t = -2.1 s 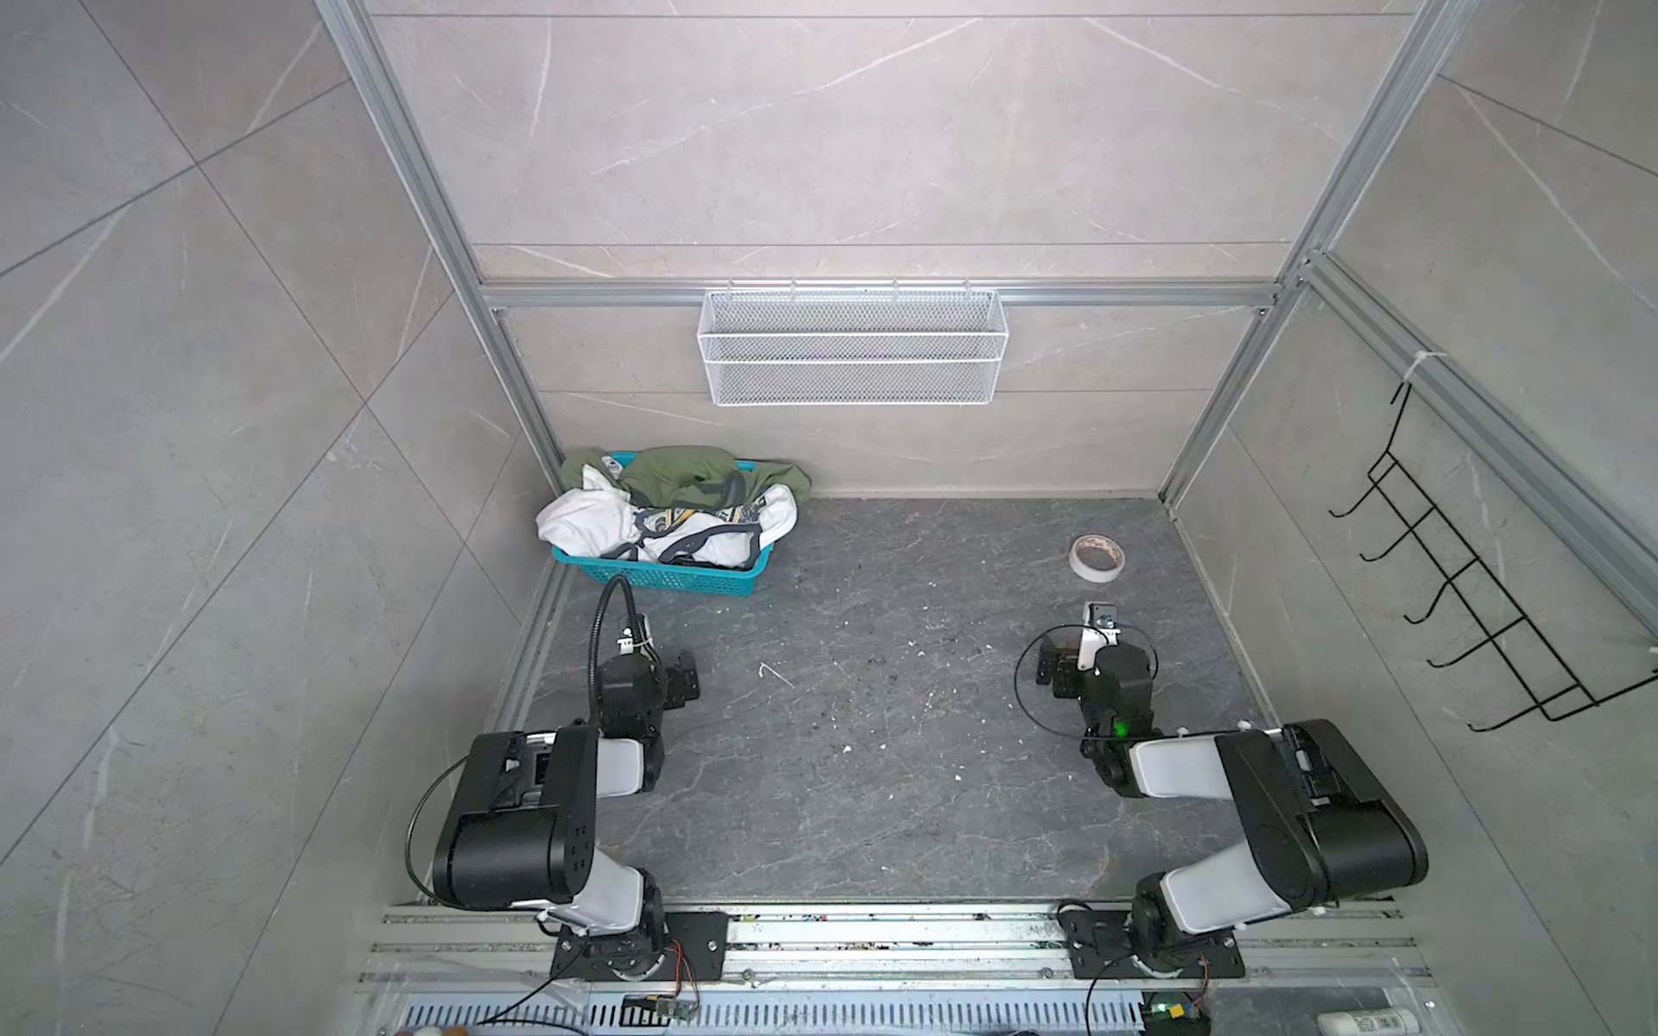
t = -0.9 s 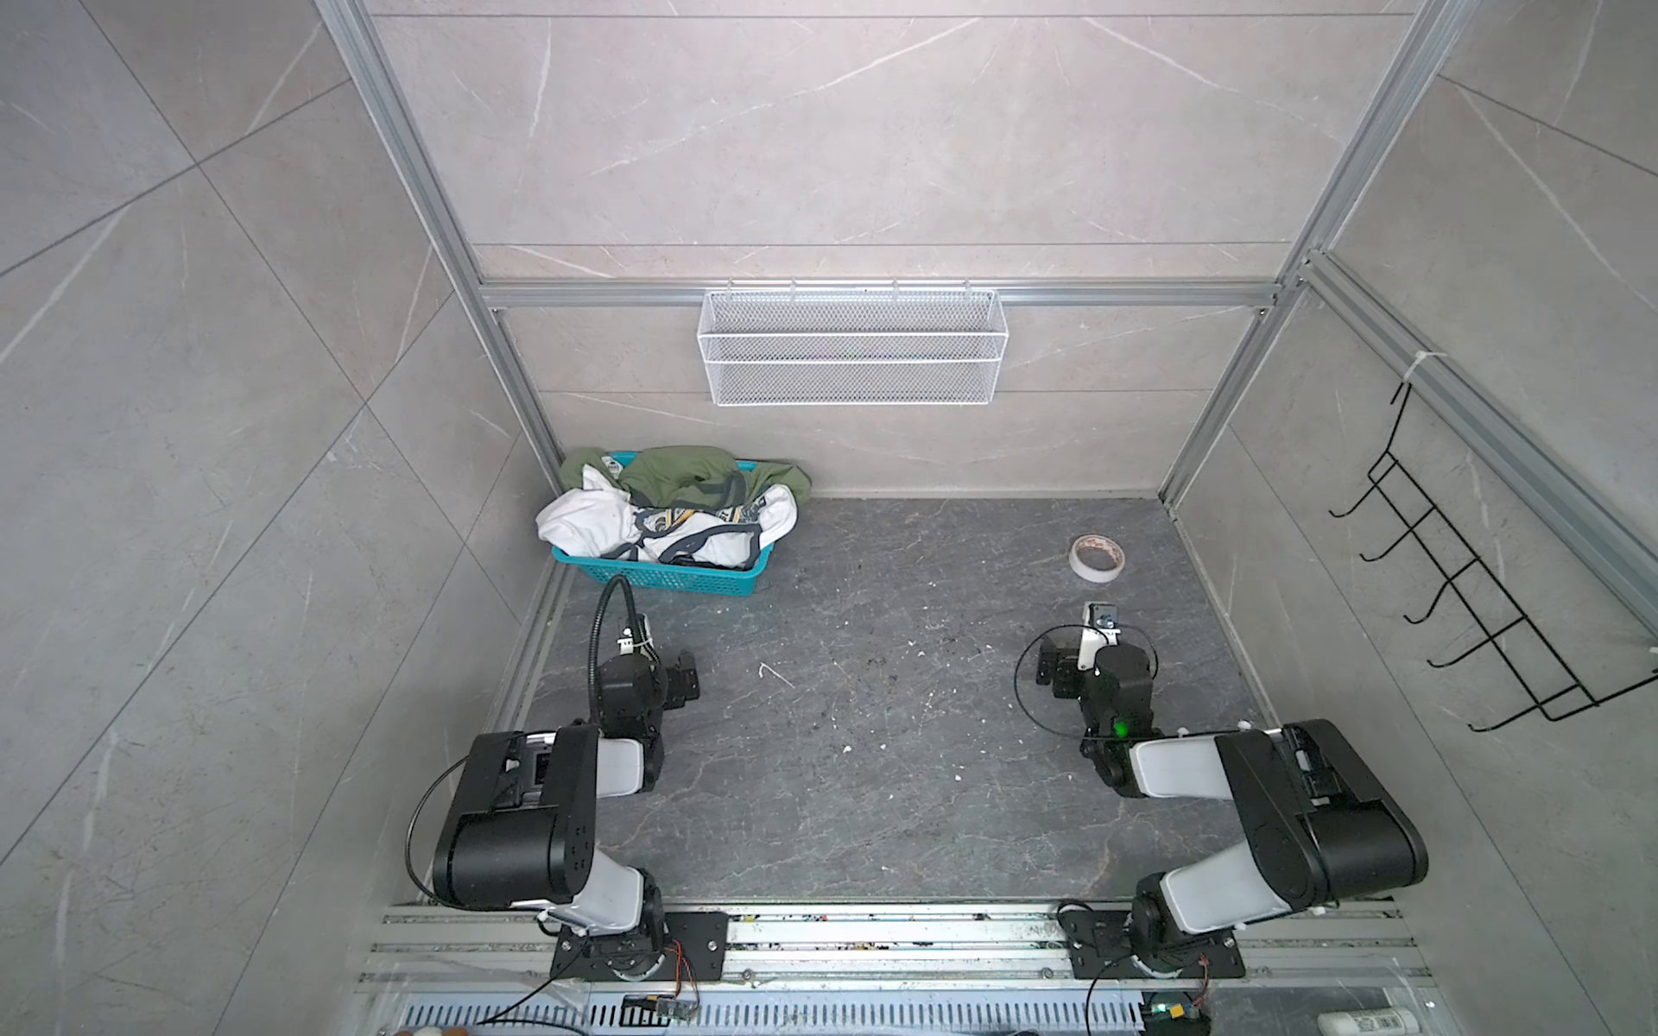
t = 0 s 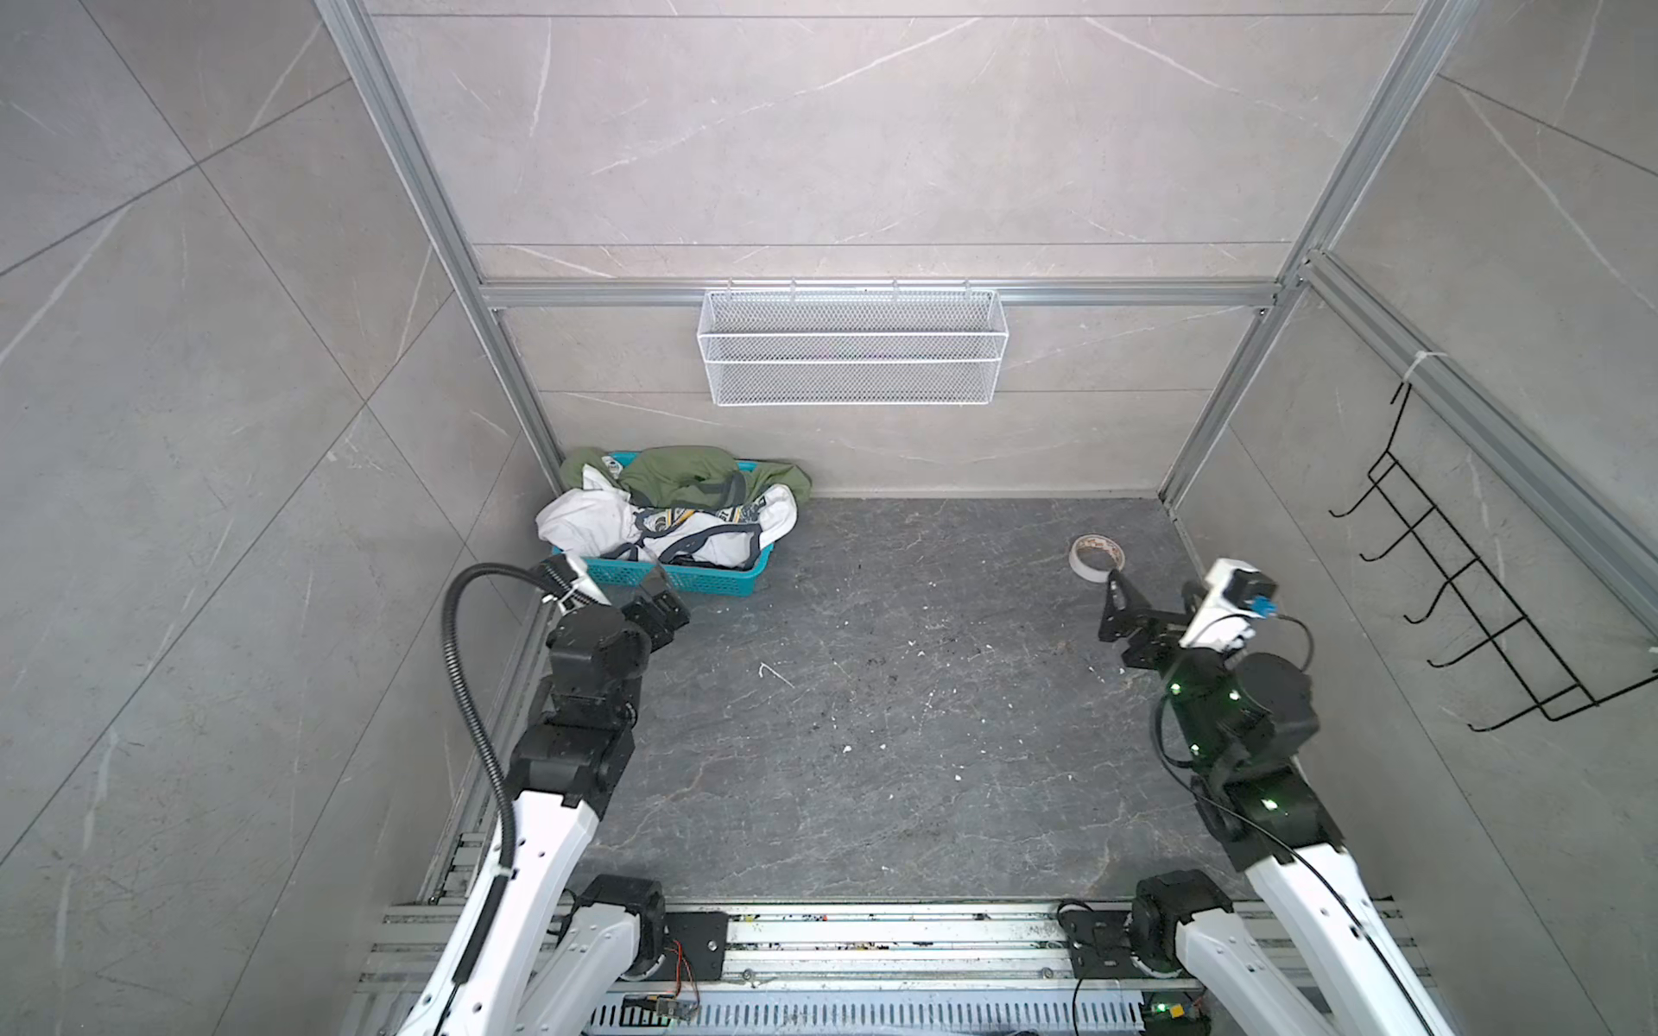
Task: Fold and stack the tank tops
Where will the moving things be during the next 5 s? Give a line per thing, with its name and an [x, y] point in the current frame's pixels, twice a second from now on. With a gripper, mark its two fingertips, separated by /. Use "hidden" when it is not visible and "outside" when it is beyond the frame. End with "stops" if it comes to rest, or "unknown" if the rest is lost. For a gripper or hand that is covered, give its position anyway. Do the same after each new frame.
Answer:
white tank top with navy trim: [663, 526] [663, 526] [663, 526] [663, 526] [664, 523] [660, 507] [671, 493] [794, 559] [833, 642] stops
robot's left gripper: [593, 608]/[655, 571] [631, 600]/[691, 563] [645, 520]/[697, 496] [680, 530]/[714, 518] [699, 519]/[700, 518] [657, 411]/[658, 410] [686, 297]/[688, 296] [876, 390]/[878, 390] [937, 617]/[986, 628] [643, 577]/[688, 550] [669, 562]/[693, 544]
robot's right gripper: [1110, 572]/[1179, 582] [1119, 620]/[1179, 652] [1097, 631]/[1151, 662] [1086, 652]/[1137, 683] [1075, 655]/[1126, 685] [1072, 656]/[1122, 686] [1072, 655]/[1122, 685] [1082, 641]/[1133, 672] [1079, 658]/[1131, 688] [944, 688]/[989, 698] [882, 677]/[923, 683]

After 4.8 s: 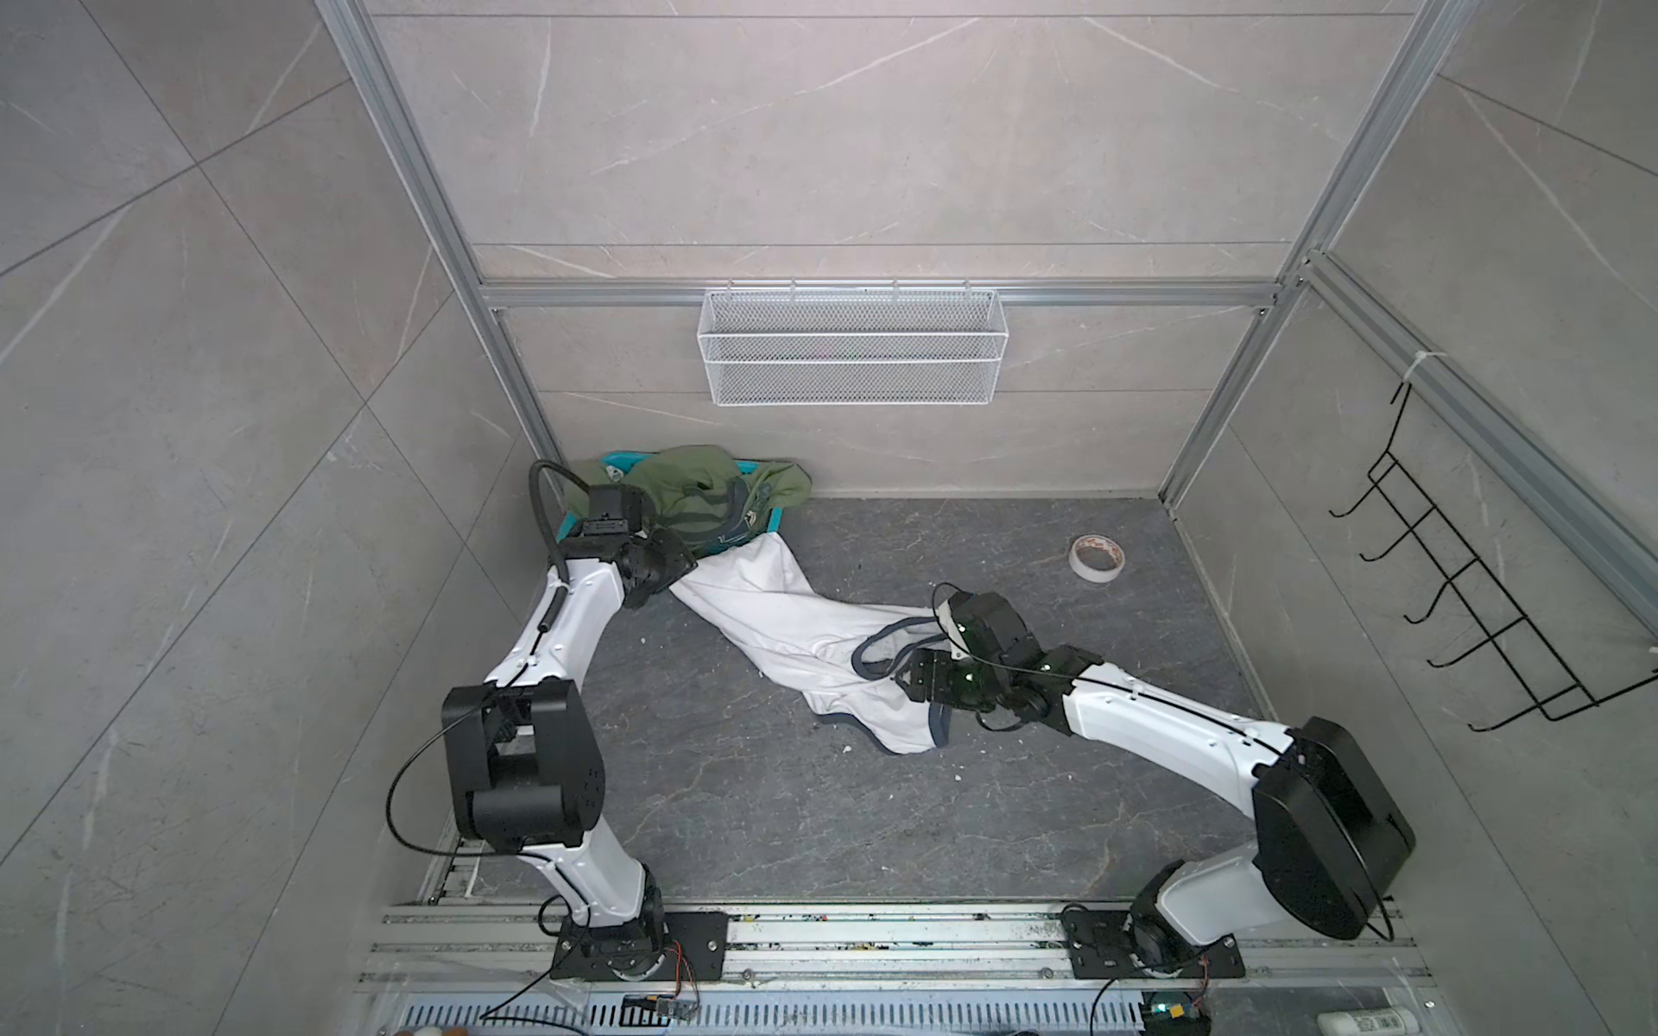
white tank top with navy trim: [837, 642] [837, 642] [837, 642] [839, 642] [828, 645] [820, 652] [819, 653] [848, 655] [863, 694] [868, 720] [868, 720]
robot's left gripper: [657, 577]/[690, 553] [675, 557]/[695, 543] [683, 557]/[688, 554] [705, 553]/[705, 553] [738, 634]/[738, 634] [687, 733]/[687, 732] [682, 707]/[682, 706] [651, 639]/[651, 639] [750, 734]/[759, 730] [690, 716]/[730, 690] [744, 707]/[780, 690]
robot's right gripper: [897, 679]/[939, 686] [880, 681]/[921, 686] [883, 679]/[924, 684] [894, 675]/[936, 680] [901, 678]/[942, 681] [854, 681]/[887, 681] [850, 675]/[860, 675] [943, 615]/[944, 615] [1030, 724]/[1031, 724] [1026, 749]/[1064, 756] [1007, 736]/[1052, 745]

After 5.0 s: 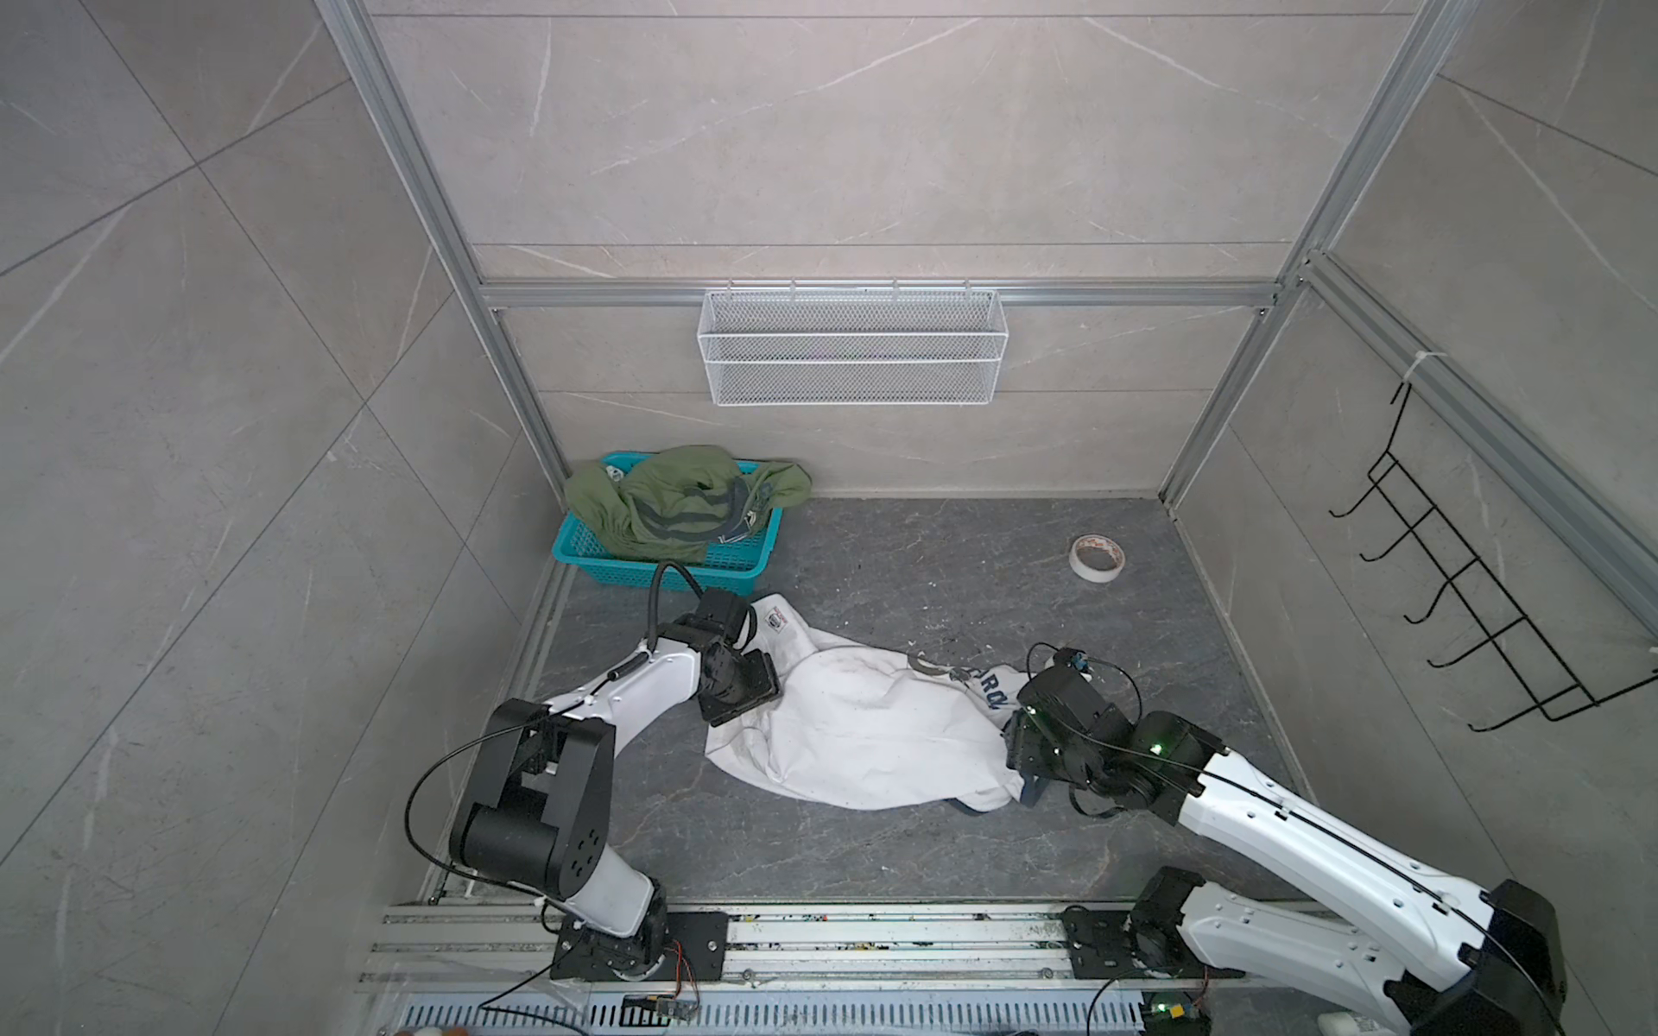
white tank top with navy trim: [868, 720] [868, 720] [896, 720] [908, 726] [920, 733] stops
robot's left gripper: [744, 707]/[780, 690] [740, 722]/[777, 705] [741, 704]/[779, 687] [794, 722]/[826, 715] [816, 746]/[855, 738] [857, 689]/[892, 684] [797, 733]/[835, 724] [810, 754]/[838, 746] [824, 749]/[845, 743] [838, 736]/[862, 730] [823, 751]/[856, 745]
robot's right gripper: [1007, 736]/[1052, 745] [984, 727]/[1004, 735] [1067, 721]/[1070, 722] [1091, 751]/[1093, 752] [1088, 749]/[1090, 750] stops

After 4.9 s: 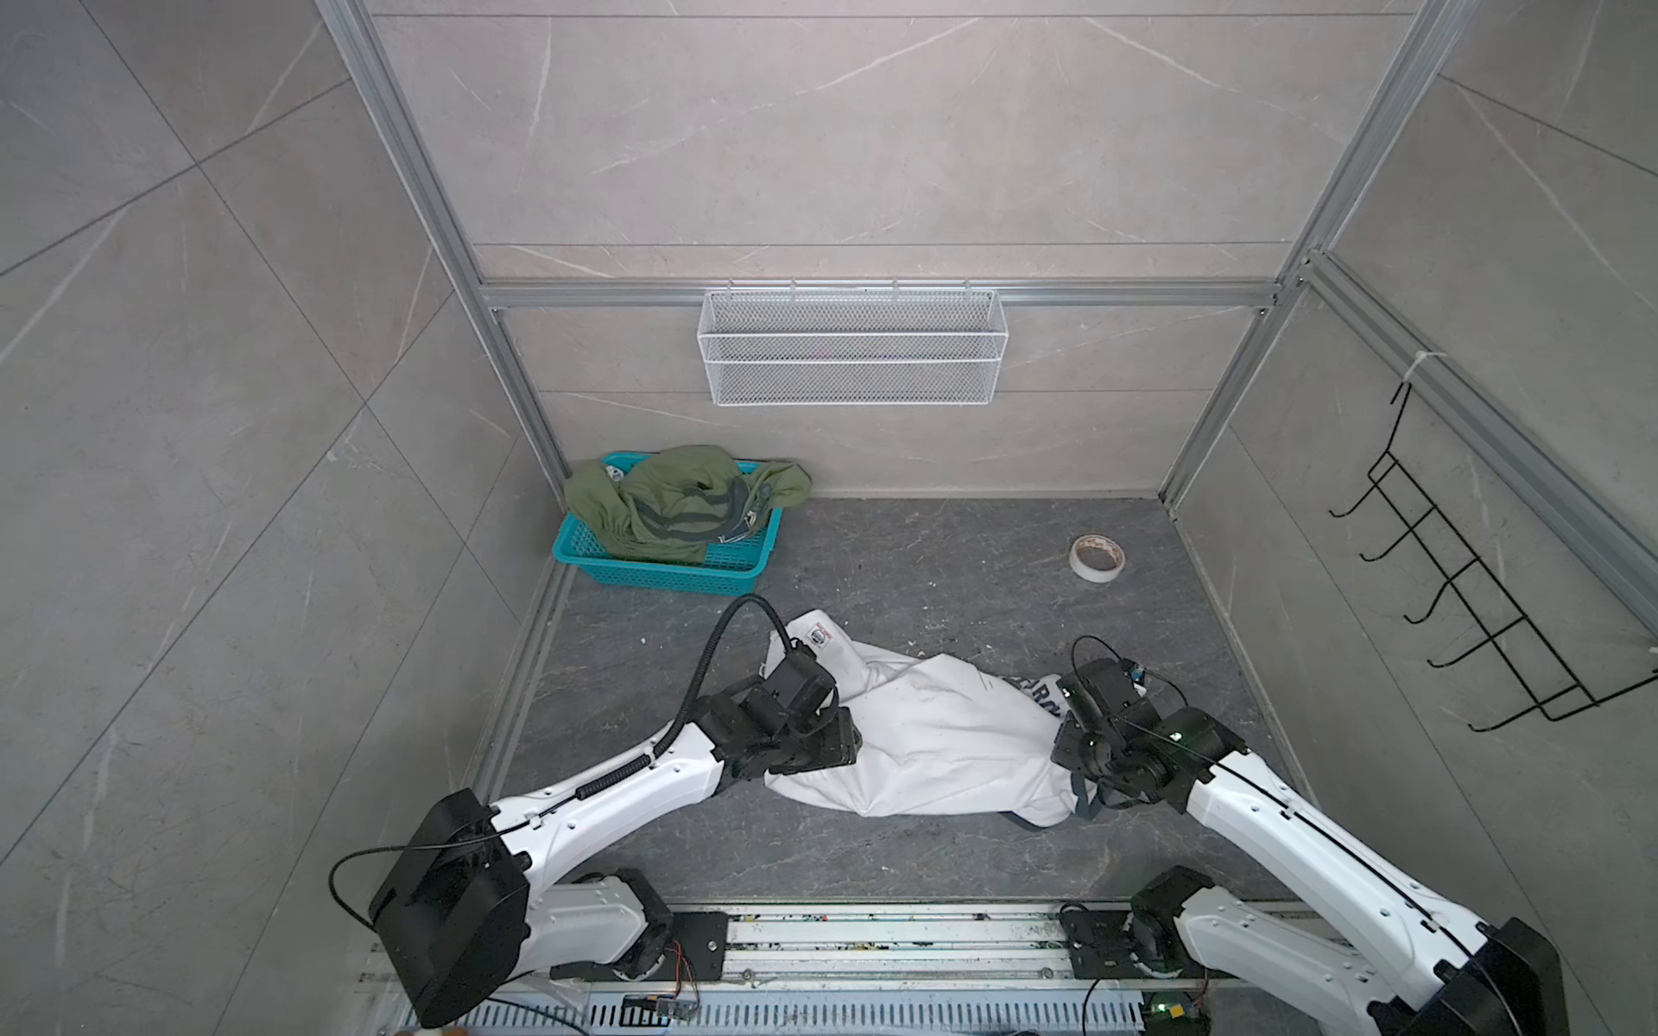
white tank top with navy trim: [920, 733] [920, 733] [920, 733] [920, 733] [936, 720] [956, 651] [941, 643] [900, 739] [871, 769] stops
robot's left gripper: [825, 747]/[859, 740] [815, 759]/[843, 755] [824, 750]/[849, 747] [844, 736]/[856, 735] [825, 714]/[826, 714] [750, 544]/[751, 544] [620, 532]/[620, 532] [725, 528]/[726, 528] [707, 592]/[707, 592] [721, 610]/[722, 610] [721, 611]/[722, 611]
robot's right gripper: [1076, 749]/[1078, 750] [1076, 749]/[1078, 750] [1075, 750]/[1077, 751] [1074, 751]/[1077, 752] [1080, 737]/[1082, 738] [1119, 570]/[1121, 570] [1203, 510]/[1205, 509] [1033, 564]/[1035, 564] [988, 604]/[1026, 608] [1018, 704]/[1054, 719] [1032, 712]/[1038, 714]

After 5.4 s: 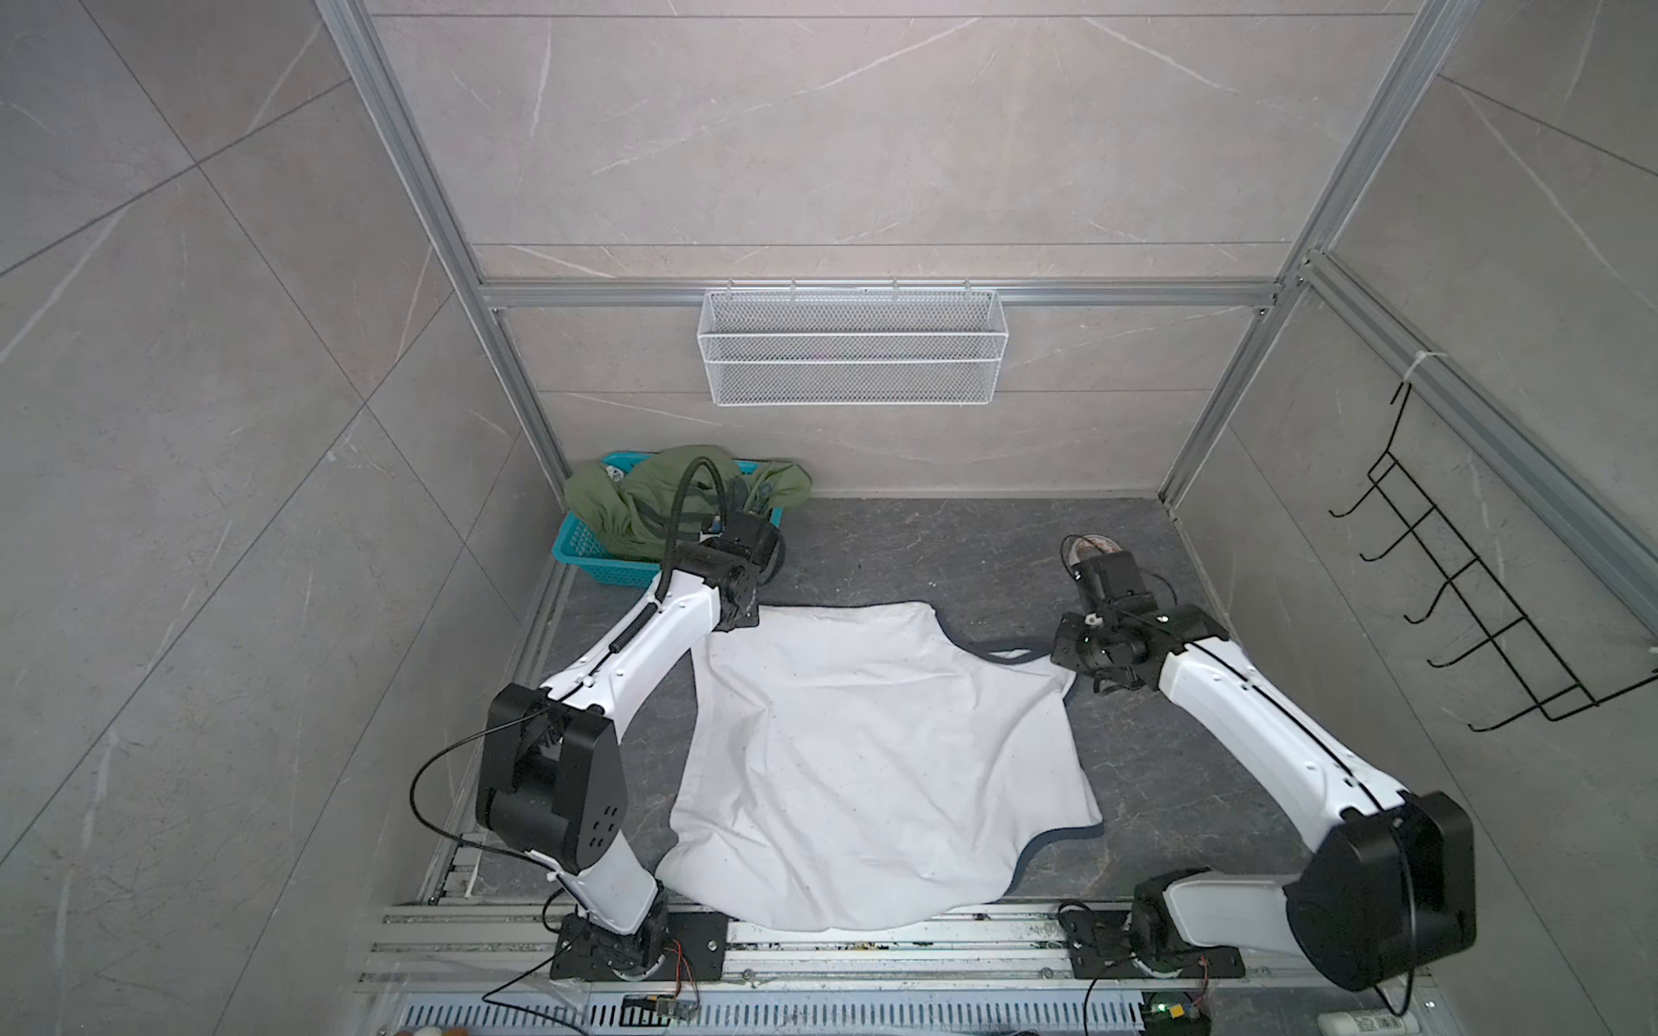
white tank top with navy trim: [876, 761] [883, 756] [883, 759] [883, 759] [885, 761] [894, 779] [902, 788] stops
robot's left gripper: [709, 608]/[709, 608] [708, 609]/[708, 609] [721, 616]/[722, 616] [720, 628]/[720, 628] [718, 637]/[718, 637] [752, 699]/[757, 699] [737, 729]/[770, 718] [763, 736]/[782, 723] [769, 745]/[787, 731] [780, 742]/[796, 730] [786, 726]/[796, 719]
robot's right gripper: [1075, 652]/[1077, 652] [1108, 660]/[1147, 673] [1011, 641]/[1045, 653] [940, 617]/[958, 624] [948, 624]/[949, 625] [1026, 663]/[1027, 663] [1052, 707]/[1053, 707] stops

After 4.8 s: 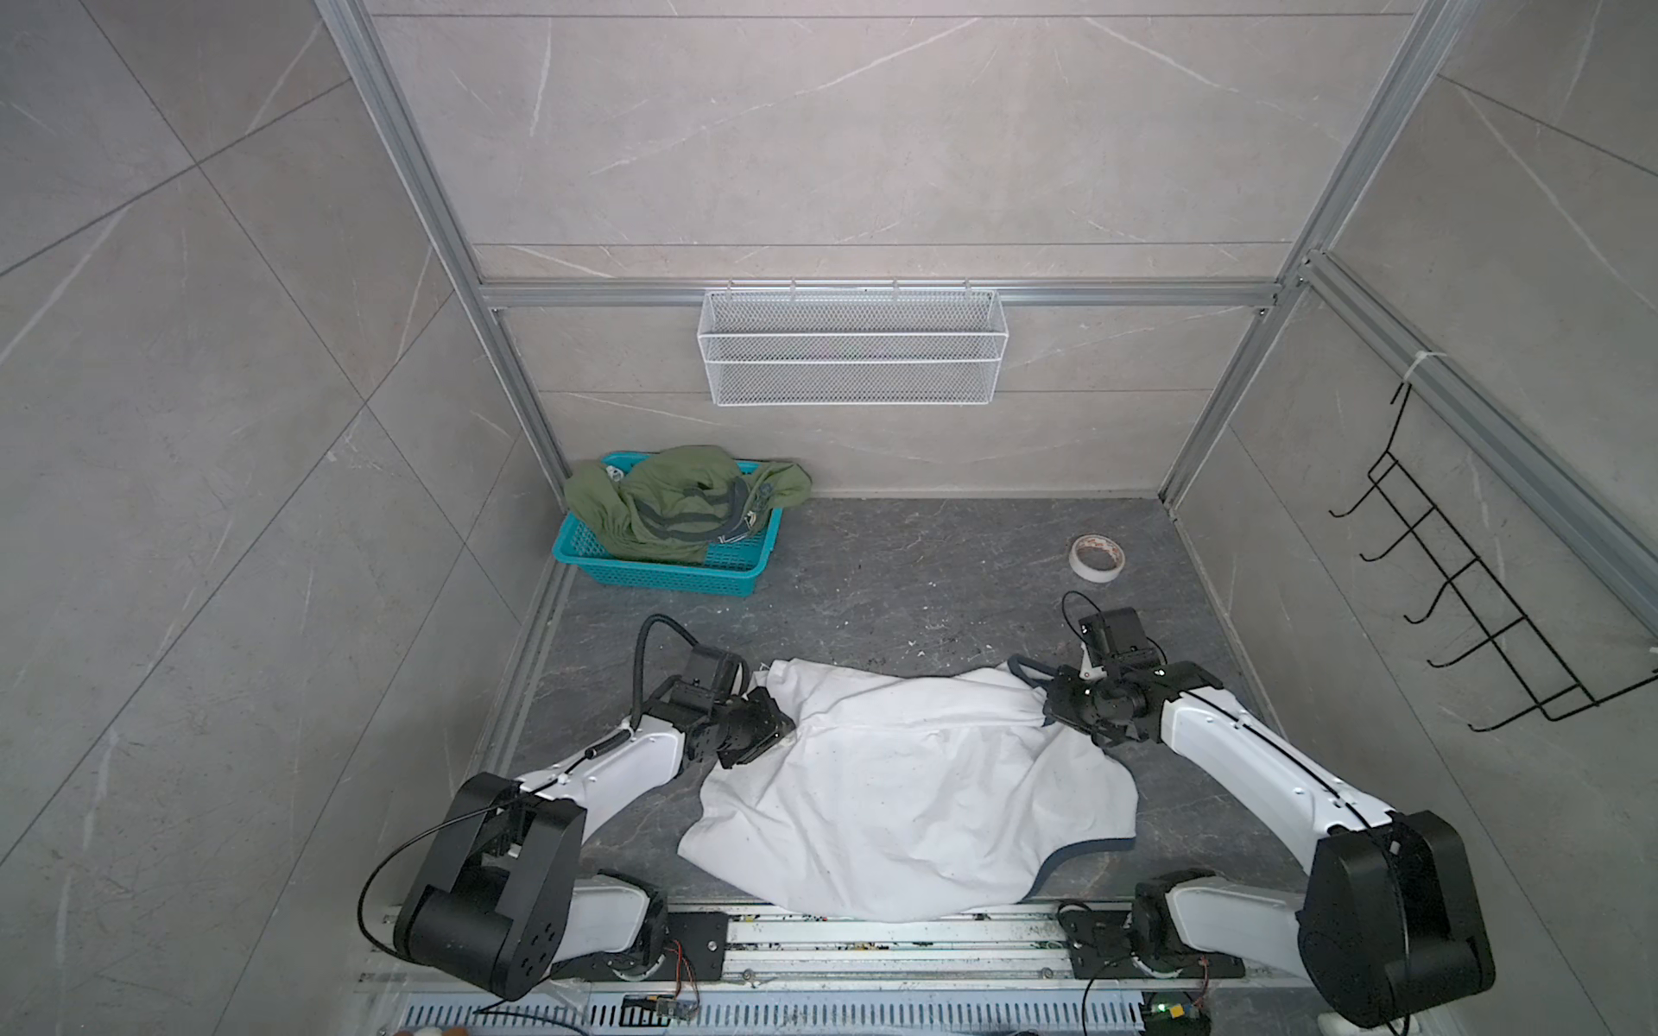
white tank top with navy trim: [904, 787] [904, 787] [904, 787] [904, 787] [906, 787] [892, 744] [874, 689] [876, 704] [879, 734] [883, 765] [881, 795]
robot's left gripper: [785, 733]/[795, 725] [781, 730]/[790, 723] [775, 738]/[786, 730] [780, 737]/[783, 735] [774, 719]/[774, 719] [704, 587]/[704, 587] [618, 527]/[618, 527] [649, 548]/[649, 548] [538, 576]/[539, 576] [597, 564]/[598, 564] [703, 590]/[703, 590]
robot's right gripper: [1056, 708]/[1057, 708] [1056, 709]/[1057, 709] [1056, 710]/[1057, 711] [1056, 710]/[1057, 711] [1057, 701]/[1058, 702] [1063, 605]/[1065, 605] [1087, 554]/[1088, 554] [1081, 562]/[1081, 562] [1188, 556]/[1189, 556] [1126, 569]/[1127, 569] [1002, 608]/[1003, 608]

